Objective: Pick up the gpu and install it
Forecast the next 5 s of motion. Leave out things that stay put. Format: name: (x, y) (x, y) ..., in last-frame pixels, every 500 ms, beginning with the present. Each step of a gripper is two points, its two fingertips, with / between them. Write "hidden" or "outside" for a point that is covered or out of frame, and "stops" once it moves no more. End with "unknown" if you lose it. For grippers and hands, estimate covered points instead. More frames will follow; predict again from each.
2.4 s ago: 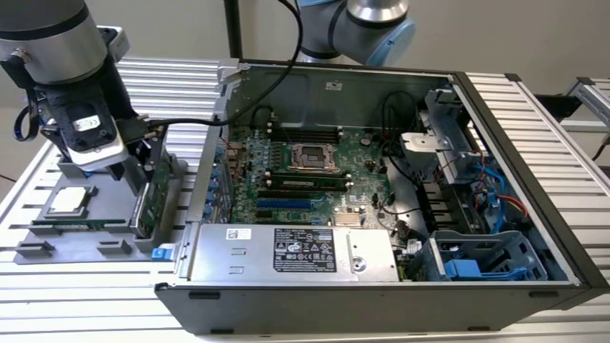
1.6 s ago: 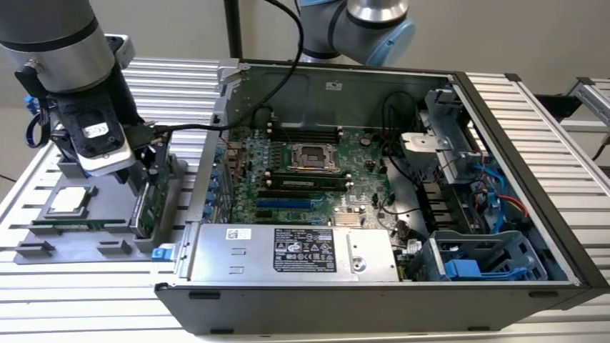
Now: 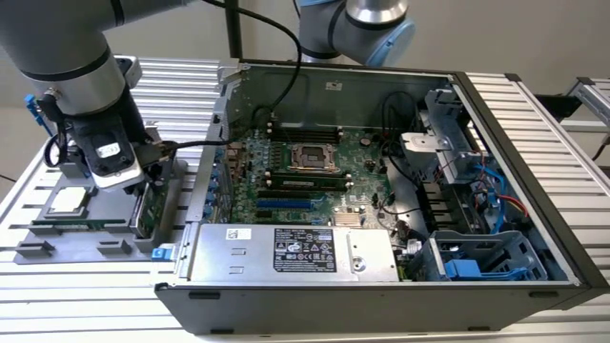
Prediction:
gripper: (175, 187)/(116, 185) (175, 190)/(117, 188) (176, 192)/(119, 190) (176, 193)/(119, 191) (151, 196)/(151, 196) stops

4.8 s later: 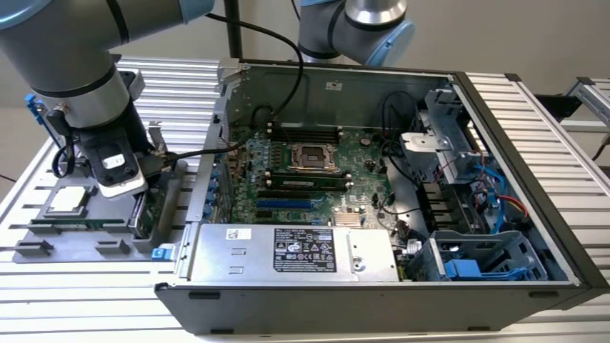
graphics card: (151, 191) (148, 187) (145, 183) (143, 178) (140, 173) (137, 167) (134, 159) (130, 151) (127, 143) (123, 135) (118, 126)
gripper: (151, 197)/(151, 197) (149, 193)/(149, 193) (147, 188)/(147, 188) (144, 183)/(144, 183) (141, 178)/(141, 178) (138, 172)/(138, 172) (135, 165)/(135, 165) (131, 157)/(131, 157) (127, 150)/(127, 150) (123, 141)/(123, 141) (118, 131)/(118, 131)

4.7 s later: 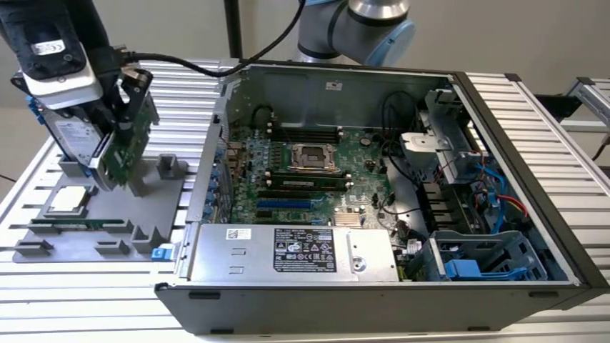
graphics card: (121, 131) (116, 122) (111, 113) (106, 104) (101, 94) (100, 90) (111, 90) (119, 91) (125, 91) (131, 91) (137, 91)
gripper: (121, 138)/(121, 138) (115, 126)/(115, 126) (110, 115)/(110, 115) (104, 103)/(104, 103) (97, 90)/(97, 90) (95, 86)/(95, 86) (108, 86)/(108, 86) (120, 86)/(120, 86) (130, 86)/(130, 86) (135, 87)/(135, 87) (136, 87)/(136, 87)

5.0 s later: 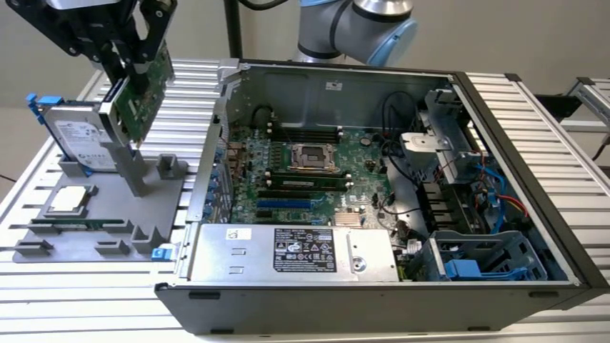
graphics card: (137, 91) (137, 91) (148, 91) (163, 91) (180, 91) (202, 91) (221, 91) (238, 92) (262, 93) (283, 93) (305, 94)
gripper: (136, 87)/(136, 87) (136, 87)/(136, 87) (144, 87)/(144, 87) (163, 88)/(163, 88) (185, 88)/(185, 88) (206, 89)/(206, 89) (227, 89)/(227, 89) (248, 90)/(248, 90) (268, 91)/(268, 91) (288, 91)/(288, 91) (308, 92)/(308, 92)

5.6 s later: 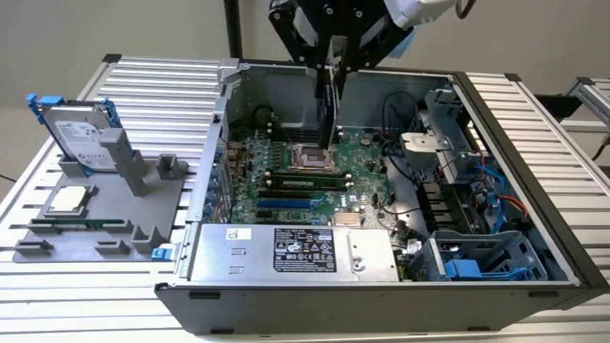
graphics card: (331, 94) (350, 95) (360, 95) stops
gripper: (332, 93)/(332, 93) (352, 93)/(352, 93) (363, 93)/(363, 93) stops

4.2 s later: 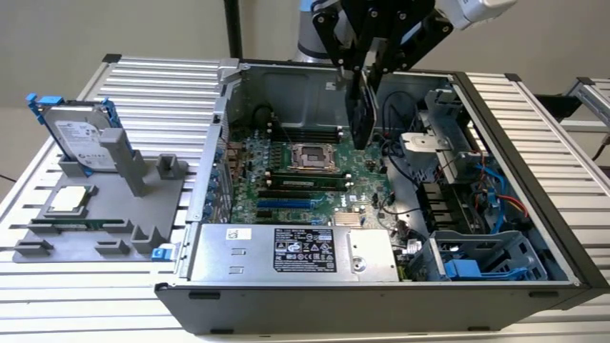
graphics card: (362, 95) (361, 95) (360, 95) (359, 95) (358, 95) (356, 95) (355, 95) (354, 94) stops

